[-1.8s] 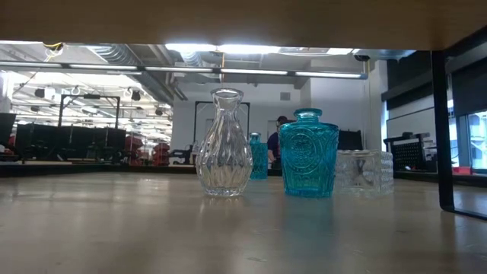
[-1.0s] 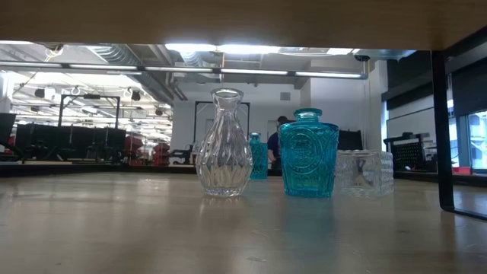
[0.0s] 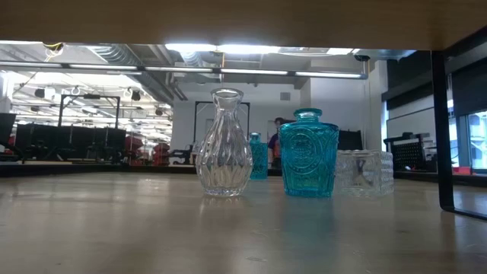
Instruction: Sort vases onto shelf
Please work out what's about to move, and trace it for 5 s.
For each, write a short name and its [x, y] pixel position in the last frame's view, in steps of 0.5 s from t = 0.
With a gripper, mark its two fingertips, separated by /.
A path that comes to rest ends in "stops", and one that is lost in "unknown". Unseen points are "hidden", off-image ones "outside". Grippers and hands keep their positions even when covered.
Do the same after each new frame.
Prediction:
black robot gripper: outside outside outside outside outside outside [247, 67]/[261, 74] [245, 115]/[263, 119] [245, 133]/[258, 135] [244, 133]/[250, 137] [238, 122]/[250, 132]

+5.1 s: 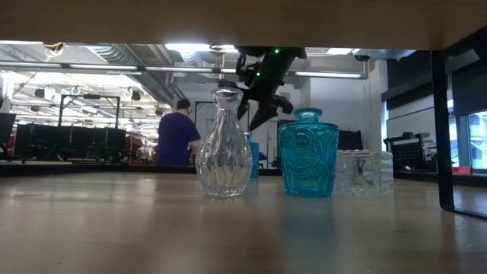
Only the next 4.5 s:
small blue glass bottle: [246, 158] [244, 158] [237, 158] [235, 158] [234, 158] [234, 158] [237, 160] [234, 164] [218, 164] [212, 164]
black robot gripper: [237, 120]/[250, 131] [239, 132]/[244, 135] [238, 103]/[243, 105] [228, 96]/[241, 100] [229, 112]/[243, 120] [234, 128]/[243, 134] [235, 119]/[240, 122] [232, 108]/[239, 111] [230, 125]/[238, 130] [219, 149]/[228, 155]

